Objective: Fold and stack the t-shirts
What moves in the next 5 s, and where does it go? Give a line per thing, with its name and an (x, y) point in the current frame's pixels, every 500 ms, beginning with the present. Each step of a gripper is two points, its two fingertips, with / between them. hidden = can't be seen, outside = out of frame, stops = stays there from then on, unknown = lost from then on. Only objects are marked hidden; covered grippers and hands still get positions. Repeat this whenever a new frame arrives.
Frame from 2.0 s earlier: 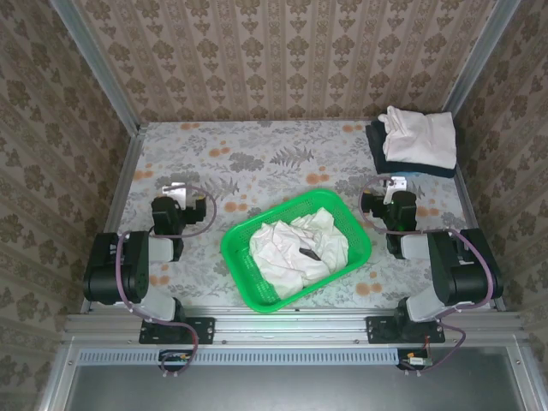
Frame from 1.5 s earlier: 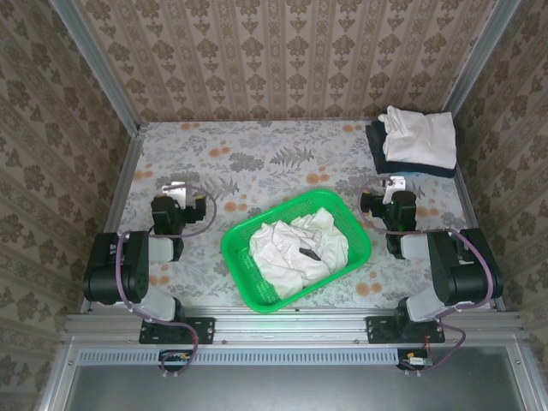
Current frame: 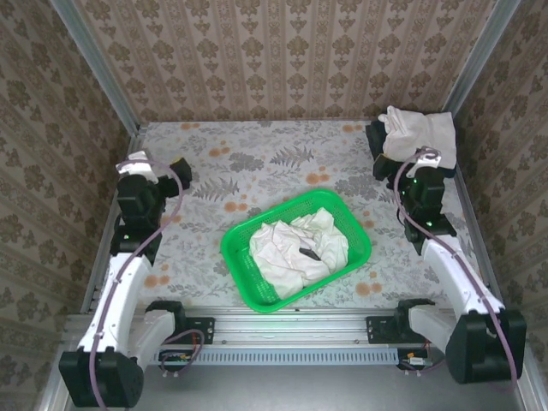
green plastic basket: (296, 250) (279, 233) (261, 215) (243, 198) (242, 197) (242, 196) (218, 180) (162, 160) (155, 152) (151, 151) (151, 153)
white t-shirt with robot print: (298, 252) (280, 235) (263, 217) (245, 200) (244, 200) (243, 199) (220, 183) (165, 164) (158, 157) (153, 156) (154, 158)
robot's left gripper: (150, 170)/(181, 160) (259, 189)/(282, 205) (268, 197)/(272, 202) (209, 176)/(217, 179) (227, 168)/(253, 184) (268, 197)/(287, 206) (255, 194)/(258, 196) (200, 160)/(203, 161) (187, 153)/(190, 155) (179, 148)/(193, 153) (141, 144)/(165, 142)
robot's right gripper: (383, 157)/(412, 167) (360, 200)/(387, 208) (365, 208)/(392, 217) (366, 210)/(393, 220) (367, 214)/(394, 224) (367, 214)/(395, 223) (367, 213)/(395, 223) (367, 214)/(395, 224) (368, 214)/(396, 224) (369, 214)/(396, 224) (360, 207)/(388, 215)

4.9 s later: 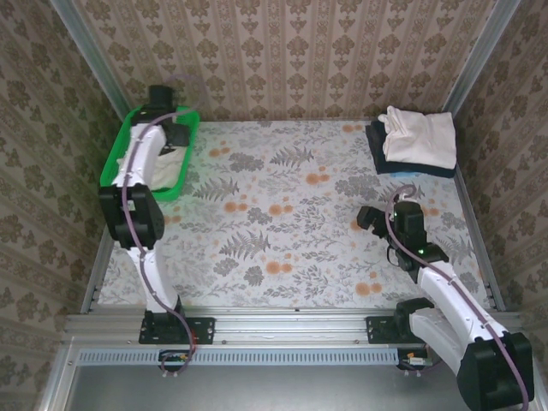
white t-shirt with robot print: (153, 158) (155, 158) (159, 154) (157, 142) (211, 169) (284, 209) (284, 208) (284, 208) (276, 203) (253, 194) (248, 199)
robot's left gripper: (154, 138)/(180, 139) (150, 170)/(170, 164) (161, 161)/(162, 161) (145, 107)/(145, 107) (246, 62)/(247, 62) (225, 156)/(255, 157) (237, 183)/(258, 181) (249, 183)/(251, 183) (232, 151)/(232, 151) (196, 129)/(196, 129) (197, 135)/(198, 135)
robot's right gripper: (364, 211)/(392, 221) (346, 204)/(375, 208) (341, 203)/(369, 206) (342, 203)/(370, 206) (348, 199)/(377, 202) (350, 211)/(379, 215) (336, 240)/(360, 245) (328, 244)/(352, 246) (339, 245)/(353, 245) (354, 206)/(355, 206) (314, 213)/(329, 211)

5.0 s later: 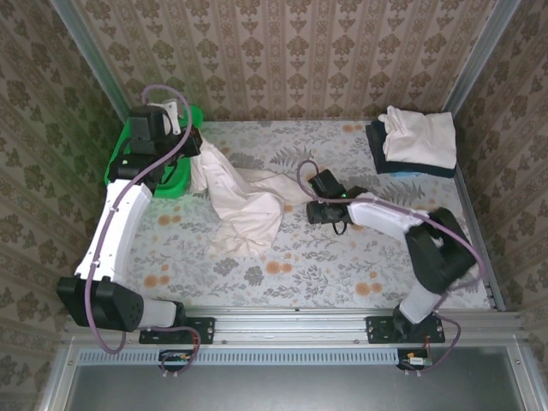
white t-shirt with robot print: (248, 199) (247, 200) (264, 186) (277, 181) (285, 188) (293, 196) (300, 214) (300, 214) (300, 214) (300, 213) (296, 210)
robot's left gripper: (197, 134)/(198, 134) (196, 142)/(197, 142) (190, 134)/(190, 134) (174, 113)/(174, 113) (196, 59)/(196, 59) (208, 175)/(209, 175) (209, 235)/(229, 234) (231, 152)/(245, 151) (234, 147)/(248, 145) (239, 148)/(240, 148) (218, 108)/(222, 107)
robot's right gripper: (314, 213)/(329, 210) (303, 197)/(314, 197) (319, 182)/(320, 182) (381, 140)/(382, 140) (385, 94)/(385, 94) (393, 192)/(393, 192) (383, 216)/(396, 220) (331, 213)/(345, 215) (329, 216)/(343, 218) stops

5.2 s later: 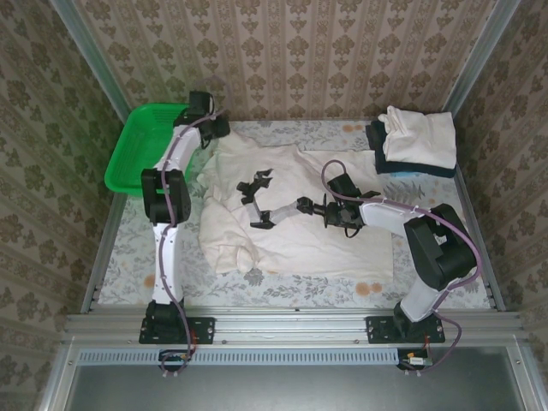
white t-shirt with robot print: (294, 208) (294, 209) (292, 212) (289, 217) (289, 216) (287, 215) (286, 214) (287, 213) (287, 213) (286, 215) (283, 218)
robot's left gripper: (216, 130)/(225, 127) (219, 168)/(232, 167) (208, 238)/(219, 236) (199, 246)/(213, 243) (222, 202)/(234, 200) (226, 184)/(237, 181) (227, 181)/(238, 178) (227, 179)/(238, 177) (216, 187)/(232, 184) (201, 226)/(216, 223) (192, 225)/(209, 221)
robot's right gripper: (332, 217)/(346, 219) (328, 214)/(342, 216) (330, 218)/(346, 220) (336, 220)/(353, 222) (260, 259)/(270, 247) (232, 286)/(237, 271) (226, 281)/(226, 280) (247, 295)/(248, 284) (300, 234)/(318, 228) (336, 228)/(356, 229) (334, 204)/(354, 205)

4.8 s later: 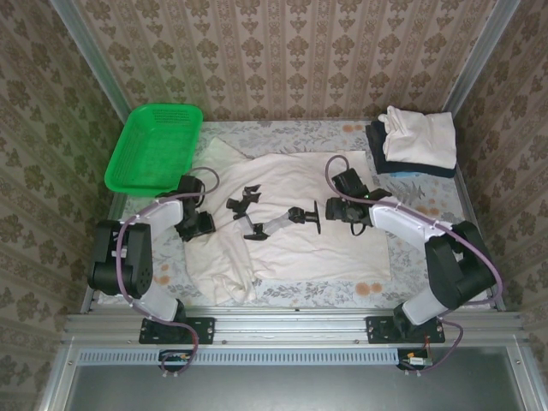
robot's left gripper: (194, 235)/(208, 230) (211, 177)/(229, 174) (221, 155)/(237, 151) (233, 145)/(233, 145) (218, 181)/(226, 177) (213, 159)/(228, 154) (222, 186)/(223, 186) (213, 180)/(225, 178) (232, 181)/(243, 181) (225, 193)/(243, 192) (223, 179)/(240, 178)

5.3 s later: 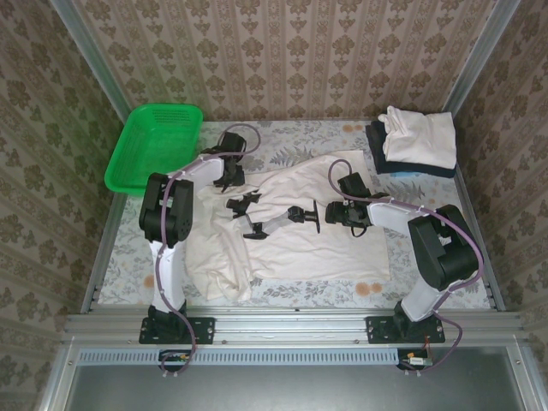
white t-shirt with robot print: (283, 225) (283, 225) (283, 224) (283, 223) (283, 223) (283, 223) (283, 221) (283, 216) (283, 216) (287, 215) (289, 215)
robot's left gripper: (225, 181)/(235, 181) (228, 180)/(229, 180) (224, 171)/(234, 171) (226, 167)/(235, 167) (233, 180)/(238, 180) (234, 175)/(234, 175) (237, 133)/(238, 133) (235, 131)/(250, 136) (205, 172)/(219, 172) (210, 163)/(223, 162) (193, 186)/(224, 183)
robot's right gripper: (331, 216)/(350, 219) (330, 215)/(349, 218) (329, 214)/(349, 216) (329, 214)/(348, 216) (329, 213)/(348, 215) (328, 212)/(347, 215) (327, 211)/(346, 214) (327, 211)/(346, 214) (327, 171)/(345, 175) (354, 173)/(372, 179) (366, 222)/(390, 231)

